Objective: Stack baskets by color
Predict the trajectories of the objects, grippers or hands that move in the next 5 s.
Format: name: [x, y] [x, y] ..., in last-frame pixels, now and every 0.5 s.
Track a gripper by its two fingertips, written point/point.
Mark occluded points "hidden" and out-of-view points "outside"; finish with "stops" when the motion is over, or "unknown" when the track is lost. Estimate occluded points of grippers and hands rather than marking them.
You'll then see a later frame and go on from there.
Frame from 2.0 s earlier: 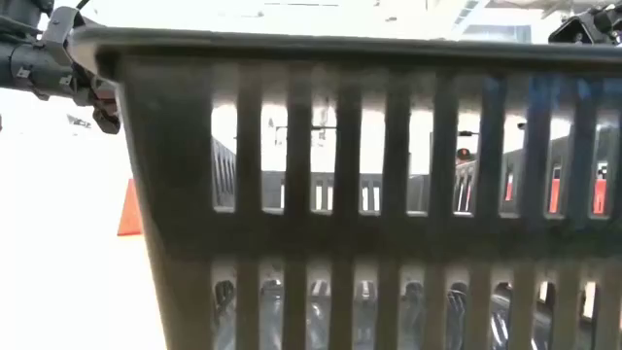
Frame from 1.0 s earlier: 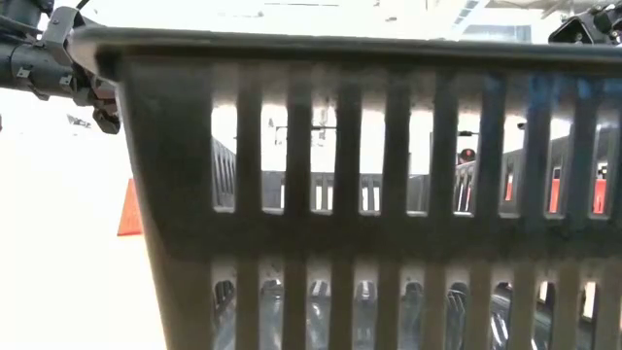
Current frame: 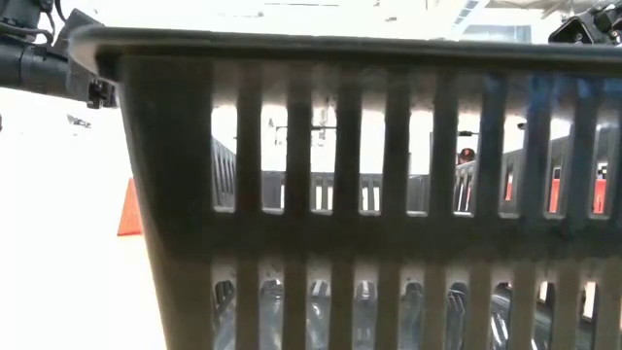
white slotted basket: [340, 204] [340, 204] [340, 204] [340, 204] [340, 204] [340, 204] [340, 204] [348, 196] [356, 187] [364, 179] [374, 112]
robot's left gripper: [167, 98]/[167, 98] [166, 94]/[166, 94] [168, 92]/[168, 92] [167, 49]/[165, 36] outside [181, 32]/[199, 4] [149, 35]/[169, 8] stops
robot's right gripper: [504, 86]/[498, 90] [501, 85]/[496, 90] [493, 71]/[489, 79] [490, 25]/[486, 39] outside [459, 46]/[472, 58] [430, 70]/[448, 84] [358, 153]/[380, 163] [350, 201]/[372, 205] [361, 210]/[361, 210] [405, 106]/[405, 106]

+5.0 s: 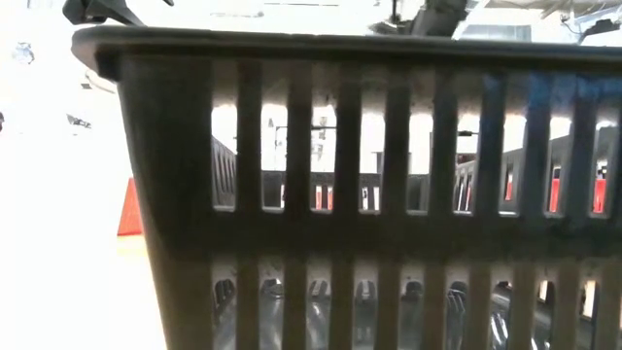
red slotted basket: [554, 206] [554, 206] [554, 206] [554, 206] [554, 206] [554, 206] [554, 206] [553, 205] [550, 203] [548, 201] [509, 173]
white slotted basket: [374, 112] [411, 128] [425, 155] [428, 166] [428, 172] [428, 188] [428, 201] stops
robot's right gripper: [405, 106]/[405, 106] [447, 137]/[447, 137] [442, 164]/[442, 164] [445, 170]/[445, 170] [445, 182]/[445, 182] [443, 182]/[452, 183] [447, 133]/[473, 139] [520, 106]/[558, 109] [579, 174]/outside [600, 219]/[615, 221] [553, 178]/[554, 178]

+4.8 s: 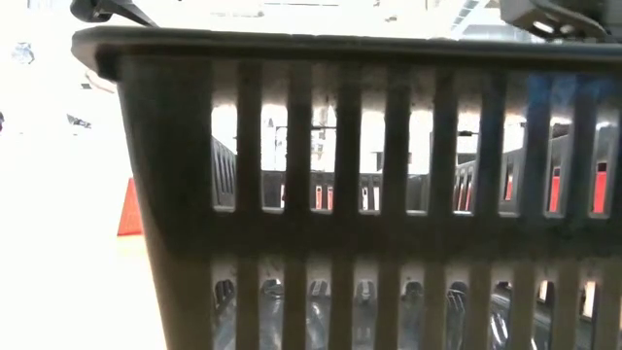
red slotted basket: [546, 199] [453, 134] [360, 68] hidden [324, 182] [324, 184] [324, 186] [325, 186] [326, 188] [326, 193] [326, 198]
robot's right gripper: [580, 205]/[582, 205] [494, 117]/[495, 118] [382, 76]/[382, 76] [342, 146]/[343, 146] [345, 164]/[346, 165] [341, 171]/[343, 171] [342, 171]/[350, 174] [341, 171]/[357, 177] [348, 173]/[351, 174] [345, 172]/[352, 175] [342, 161]/[353, 165]

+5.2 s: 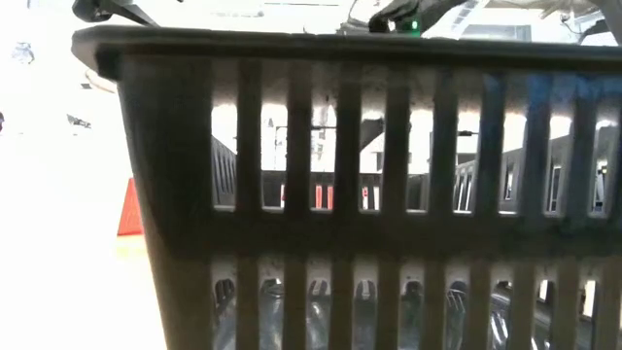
robot's right gripper: [344, 146]/[353, 151] [570, 46]/[585, 52] outside outside outside outside [476, 112]/[476, 112] [334, 108]/[335, 109] [279, 135]/[279, 135] [251, 156]/[252, 156] [258, 163]/[262, 166]

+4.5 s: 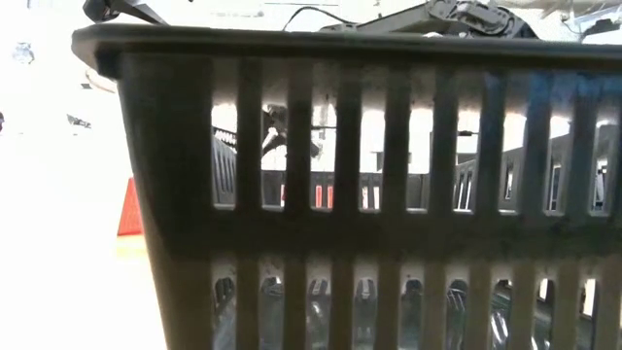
red slotted basket: [170, 206] [170, 206] [170, 206] [170, 206] [170, 206] [170, 206] [195, 206] [259, 207] [323, 207] [337, 207] [338, 207]
robot's left gripper: [172, 28]/[191, 2] [172, 28]/[191, 2] [172, 28]/[191, 2] [164, 34]/[182, 10] [124, 70]/[148, 51] [83, 149]/[113, 143] [155, 187]/[187, 165] [271, 195]/[297, 156] [314, 105]/[328, 61] [245, 72]/[261, 35] [212, 77]/[230, 45]
robot's right gripper: [251, 156]/[252, 156] [258, 163]/[262, 166] [255, 160]/[269, 169] [297, 106]/[311, 116] [383, 14]/[396, 27] outside outside [410, 57]/[434, 62] [468, 73]/[498, 79] [414, 145]/[453, 160] [375, 182]/[414, 199]

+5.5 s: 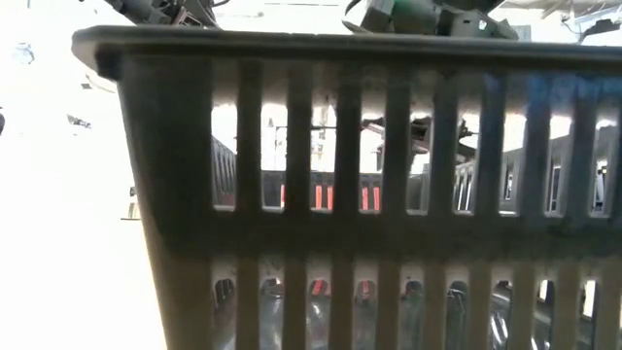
large black slotted basket: [389, 202] [389, 202] [389, 202] [389, 202] [389, 202] [389, 202] [389, 202] [389, 202] [389, 202] [323, 193] [288, 191]
red slotted basket: [340, 207] [340, 140] [332, 131] [327, 178] [327, 185] [326, 196] stops
robot's left gripper: [213, 79]/[232, 47] [214, 79]/[232, 47] [215, 81]/[233, 50] [215, 82]/[233, 52] [215, 82]/[234, 53] [215, 82]/[234, 53] [207, 84]/[225, 54] [192, 85]/[209, 51] [176, 94]/[191, 61] [165, 102]/[179, 71] [157, 108]/[170, 80]
robot's right gripper: [387, 221]/[403, 226] [371, 162]/[372, 162] [347, 132]/[347, 133] [340, 173]/[341, 173] [336, 172]/[342, 174] [337, 163]/[349, 167] [359, 95]/[370, 103] [416, 14]/[431, 33] [465, 20]/[517, 55] [456, 131]/[558, 172] [409, 192]/[416, 194]

